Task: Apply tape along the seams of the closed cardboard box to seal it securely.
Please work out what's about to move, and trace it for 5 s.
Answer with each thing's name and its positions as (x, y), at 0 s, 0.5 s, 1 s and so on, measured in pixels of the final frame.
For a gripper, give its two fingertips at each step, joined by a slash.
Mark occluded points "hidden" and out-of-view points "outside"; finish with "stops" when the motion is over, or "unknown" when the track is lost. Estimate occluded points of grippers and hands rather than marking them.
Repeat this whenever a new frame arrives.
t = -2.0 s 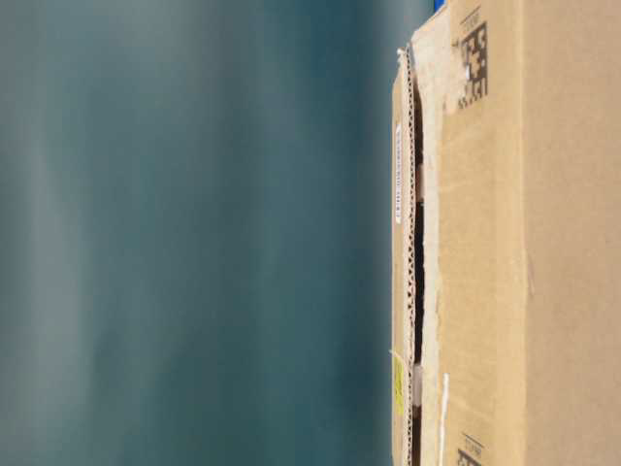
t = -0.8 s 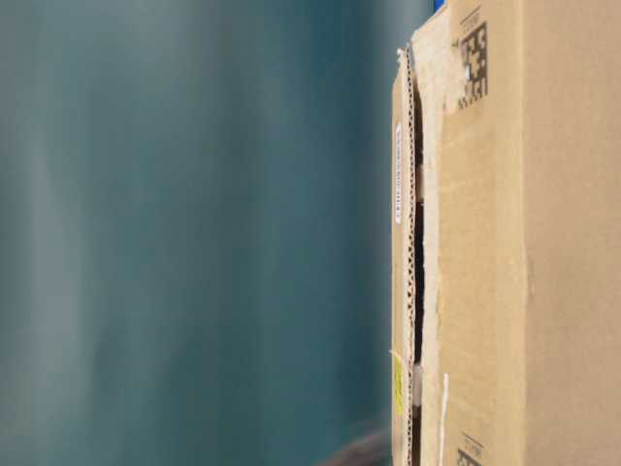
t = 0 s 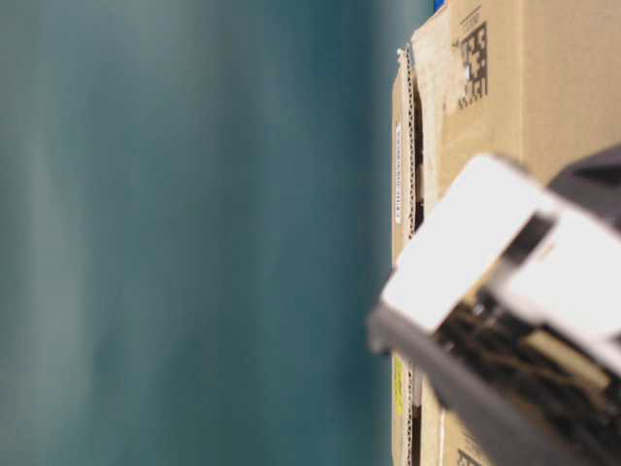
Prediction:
strip of brown tape: hidden hidden hidden (568, 78) (435, 136) (336, 182) (357, 208) (414, 243) (411, 250) stops
left gripper: outside outside outside (456, 107)/(470, 120) (339, 168)/(351, 177) (253, 215)/(263, 219) (301, 247)/(310, 252) (406, 317)/(413, 321) (413, 323)/(421, 331) stops
right gripper: outside outside outside outside outside outside outside outside outside (238, 213)/(225, 214) (354, 243)/(336, 244)

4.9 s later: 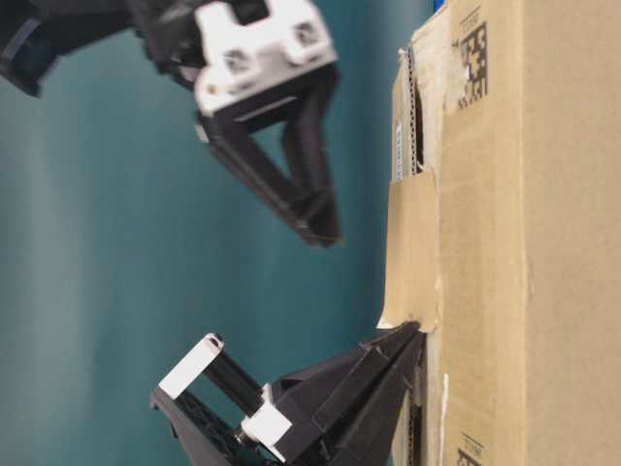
strip of brown tape: (411, 250) (423, 251) (426, 252) (427, 253) (429, 254) (424, 255) (419, 255) (419, 255) (425, 255) (435, 255) (436, 255)
left gripper: (414, 323)/(422, 331) (415, 323)/(423, 332) (412, 322)/(420, 332) (393, 307)/(425, 344) (373, 291)/(431, 357) (291, 283)/(340, 327) (233, 273)/(263, 285) (326, 247)/(339, 254) (397, 247)/(408, 255) (428, 275)/(437, 281) (427, 309)/(439, 315)
right gripper: (335, 243)/(318, 244) (426, 244)/(404, 244) (430, 244)/(407, 245) (432, 242)/(408, 243) (433, 241)/(410, 242) (351, 219)/(334, 221) (279, 205)/(269, 208) (342, 246)/(332, 247) (404, 268)/(394, 268) (431, 244)/(421, 246) (433, 200)/(423, 201)

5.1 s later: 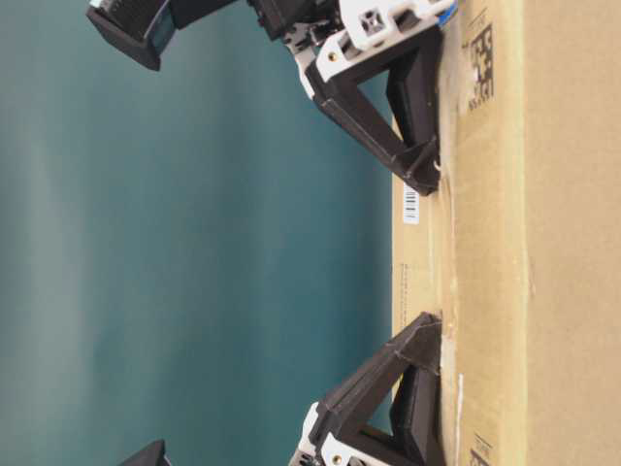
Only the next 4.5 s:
left gripper: (427, 315)/(439, 320) (410, 284)/(422, 291) (401, 267)/(414, 274) (425, 299)/(438, 305) (442, 332)/(456, 337) (430, 378)/(441, 384) outside outside outside outside
right gripper: (433, 191)/(423, 193) (411, 231)/(401, 233) (399, 259)/(390, 261) (429, 238)/(420, 240) (455, 209)/(445, 211) (430, 152)/(419, 152) (225, 44)/(213, 45) outside outside outside

